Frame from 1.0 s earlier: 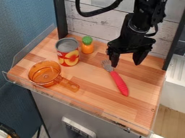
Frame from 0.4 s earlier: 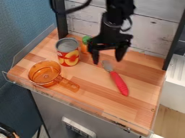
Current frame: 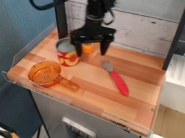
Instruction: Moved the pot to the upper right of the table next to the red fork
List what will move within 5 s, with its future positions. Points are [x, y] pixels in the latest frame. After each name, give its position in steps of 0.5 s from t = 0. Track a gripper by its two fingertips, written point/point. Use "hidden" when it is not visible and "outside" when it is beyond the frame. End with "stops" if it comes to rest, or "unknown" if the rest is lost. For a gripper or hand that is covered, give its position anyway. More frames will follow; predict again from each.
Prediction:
transparent orange pot: [50, 76] [50, 76] [50, 76] [50, 76] [50, 76] [51, 76] [55, 75] [74, 72] [93, 69] [111, 65] [125, 64]
black robot gripper: [79, 56]/[103, 55] [52, 53]/[75, 53] [30, 56]/[53, 56] [20, 65]/[42, 66] [23, 70]/[39, 71] [29, 73]/[38, 74] [33, 75]/[37, 76] [50, 72]/[54, 72] [68, 68]/[72, 68] [86, 64]/[90, 64] [100, 62]/[104, 63]

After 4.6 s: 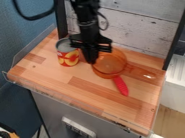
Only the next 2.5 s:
transparent orange pot: [115, 65] [127, 64] [139, 63] [141, 64] stops
black robot gripper: [90, 63]/[93, 64] [103, 62]/[107, 62] [116, 60]/[121, 61] [116, 61]/[126, 63] [113, 56]/[130, 60] [110, 46]/[131, 50]

